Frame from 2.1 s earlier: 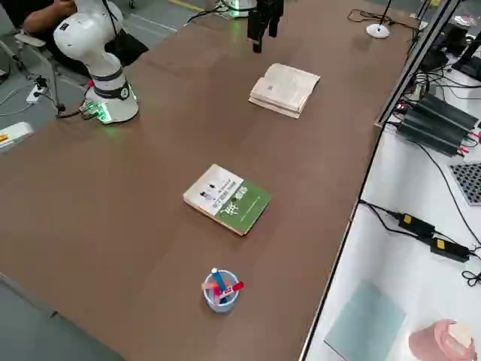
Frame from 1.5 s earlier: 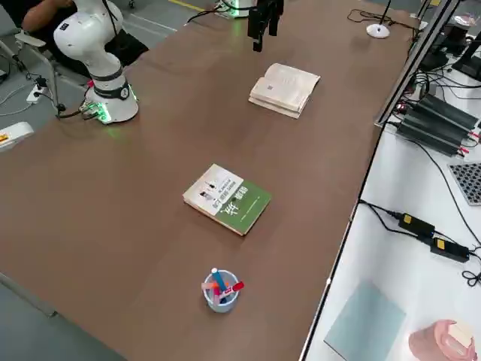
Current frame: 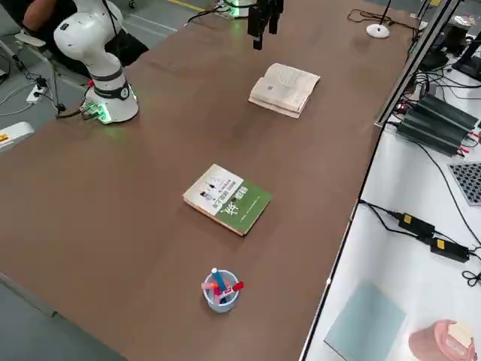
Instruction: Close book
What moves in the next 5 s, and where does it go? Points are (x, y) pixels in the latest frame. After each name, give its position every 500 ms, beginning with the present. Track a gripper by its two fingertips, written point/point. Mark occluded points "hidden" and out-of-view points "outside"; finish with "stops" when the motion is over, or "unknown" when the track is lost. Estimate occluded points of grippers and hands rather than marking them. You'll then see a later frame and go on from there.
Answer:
left gripper: (258, 49)/(273, 33) (262, 59)/(277, 42) (270, 76)/(283, 60) (277, 90)/(289, 75) (282, 90)/(293, 75) (285, 91)/(295, 77) (285, 94)/(294, 80) (283, 99)/(292, 85) (281, 103)/(290, 89) (279, 107)/(288, 93) (278, 109)/(286, 96)
right gripper: outside (319, 16)/(335, 14) (318, 22)/(335, 20) (317, 32)/(336, 31) (319, 42)/(338, 42) (319, 53)/(338, 53) (317, 61)/(336, 62) (315, 66)/(335, 68) (315, 69)/(333, 71) (314, 71)/(332, 75) (313, 73)/(330, 78)

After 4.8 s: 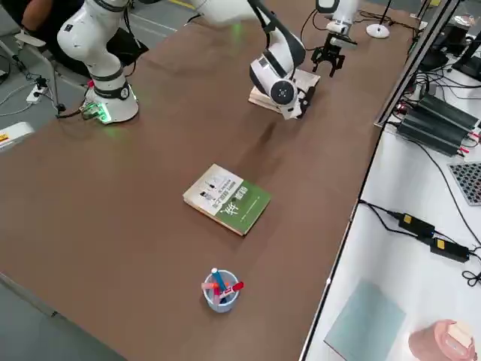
right gripper: (313, 72)/(331, 77) (311, 75)/(328, 79) (309, 77)/(325, 82) (308, 78)/(323, 84) (306, 79)/(321, 85) (304, 79)/(319, 86) (304, 80)/(318, 86) (303, 80)/(317, 87) (302, 80)/(316, 87) (301, 78)/(314, 86) (300, 77)/(313, 85)

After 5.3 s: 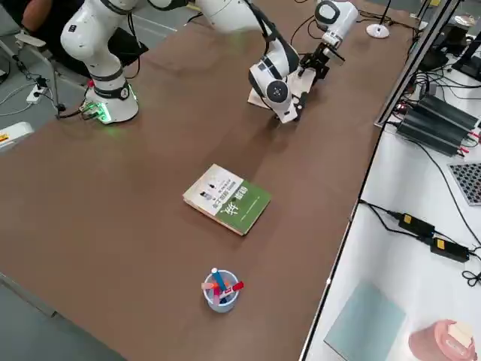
right gripper: (299, 76)/(312, 84) (300, 73)/(313, 81) (301, 69)/(313, 77) (302, 64)/(314, 73) (303, 62)/(314, 71) (303, 60)/(315, 69) (304, 58)/(315, 67) (303, 57)/(315, 65) stops

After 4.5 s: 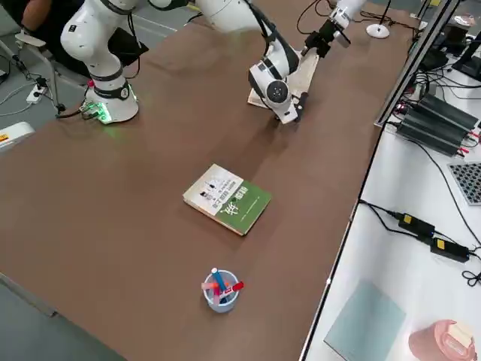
right gripper: (302, 54)/(313, 62) (302, 54)/(313, 62) (301, 53)/(312, 61) (301, 53)/(311, 60) (299, 52)/(309, 60) (298, 52)/(308, 59) (296, 52)/(306, 59) (294, 50)/(304, 58) (293, 50)/(302, 57) stops

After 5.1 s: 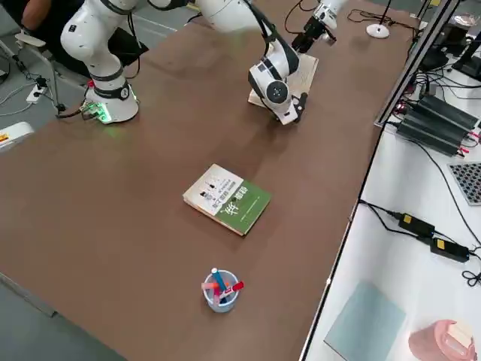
white paperback book: (283, 84) (283, 85) (281, 92) (279, 98) stops
left gripper: (275, 116)/(283, 102) (275, 116)/(283, 102) (275, 116)/(283, 102) (275, 117)/(283, 103) (274, 120)/(283, 107) (273, 124)/(282, 111) (273, 130)/(282, 116) (273, 137)/(282, 122) (274, 144)/(283, 128) (277, 147)/(287, 131) (281, 151)/(292, 134)
right gripper: (289, 50)/(299, 57) (288, 50)/(298, 57) (287, 50)/(296, 58) (287, 49)/(297, 57) (295, 48)/(306, 51) (302, 47)/(315, 45) (313, 38)/(326, 34) (325, 25)/(338, 20) (335, 14)/(347, 8) outside outside

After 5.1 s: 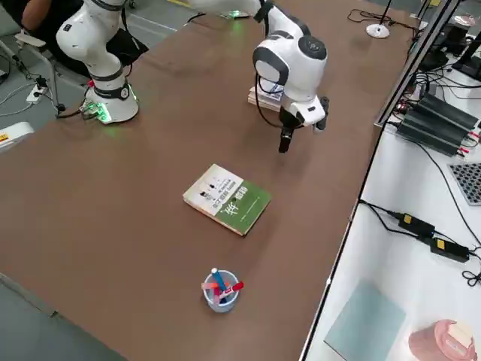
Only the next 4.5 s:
left gripper: (282, 152)/(292, 135) (284, 134)/(295, 116) (283, 116)/(295, 97) (269, 95)/(282, 76) (259, 71)/(273, 53) (252, 45)/(267, 28) (249, 40)/(264, 23) stops

